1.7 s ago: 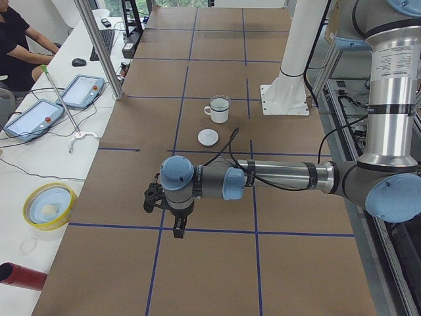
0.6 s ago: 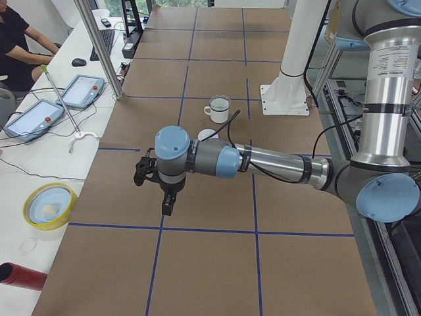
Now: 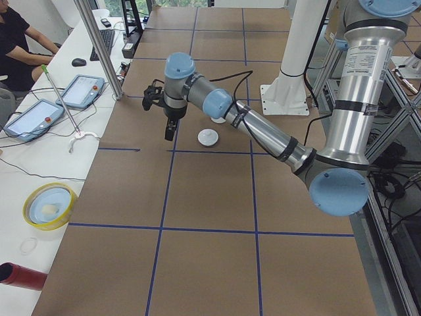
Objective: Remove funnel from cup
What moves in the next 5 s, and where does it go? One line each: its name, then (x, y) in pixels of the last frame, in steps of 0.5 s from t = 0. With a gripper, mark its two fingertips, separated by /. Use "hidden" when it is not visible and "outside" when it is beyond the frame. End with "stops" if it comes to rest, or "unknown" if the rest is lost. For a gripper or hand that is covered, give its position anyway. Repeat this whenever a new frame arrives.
clear glass funnel: hidden hidden hidden (220, 104) (220, 104) (220, 104) (220, 104) (220, 103) (213, 100) (199, 94) (184, 87)
robot's left gripper: (170, 141)/(175, 123) (186, 106)/(190, 90) (197, 92)/(200, 77) (202, 85)/(204, 73) (215, 94)/(216, 84) (219, 99)/(219, 90) (220, 101)/(220, 96) (220, 98)/(220, 97) (221, 91)/(221, 90) (211, 75)/(211, 74) (187, 74)/(186, 74)

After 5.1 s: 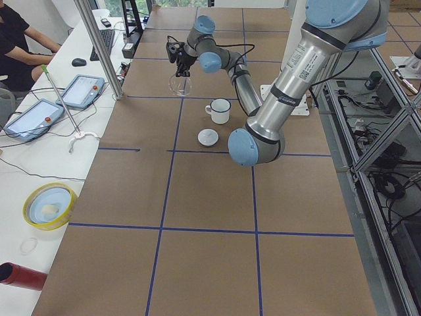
clear glass funnel: (180, 86) (161, 99) (158, 113) (158, 120) (160, 121) stops
robot's left gripper: (179, 76)/(178, 76) (156, 88)/(156, 88) (150, 106)/(150, 105) (156, 114)/(156, 113) (158, 116)/(156, 112) (163, 115)/(155, 101) (172, 110)/(165, 95) (188, 113)/(186, 99) (203, 119)/(203, 106) (205, 131)/(205, 118) (206, 137)/(206, 125)

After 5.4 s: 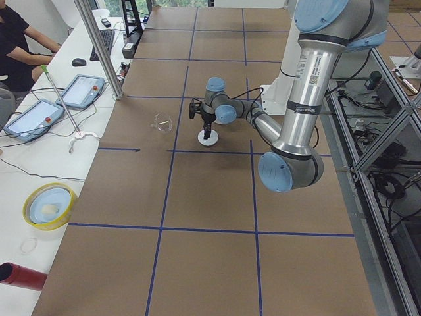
white round lid: (208, 137) (208, 137) (208, 132) (208, 119) (208, 106) (211, 103) (213, 101) (216, 99) stops
robot's left gripper: (206, 139)/(206, 129) (207, 138)/(207, 130) (207, 136)/(207, 130) (207, 129)/(206, 124) (207, 107)/(206, 102) (215, 96)/(214, 92) (214, 98)/(213, 94) (216, 98)/(214, 94) (216, 101)/(214, 97) stops

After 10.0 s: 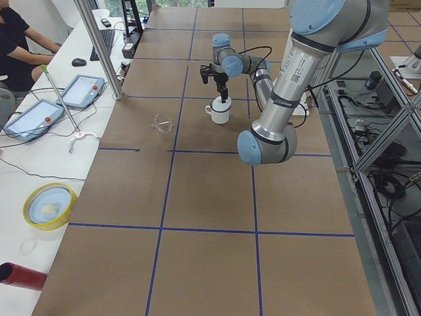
robot's left gripper: (224, 103)/(220, 93) (225, 102)/(222, 91) (232, 101)/(228, 91) (233, 101)/(229, 90) (232, 99)/(229, 88) (231, 101)/(228, 90) (231, 102)/(228, 91) (231, 101)/(228, 90) (231, 101)/(228, 90) (224, 95)/(220, 82) (201, 96)/(200, 83)

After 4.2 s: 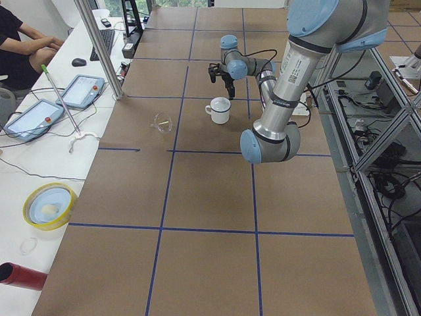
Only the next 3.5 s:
robot's left gripper: (231, 100)/(228, 88) (217, 93)/(213, 80) (191, 99)/(193, 86) (163, 122)/(169, 109) (158, 173)/(165, 155) (174, 221)/(181, 199) (175, 233)/(181, 209) (175, 235)/(180, 211)

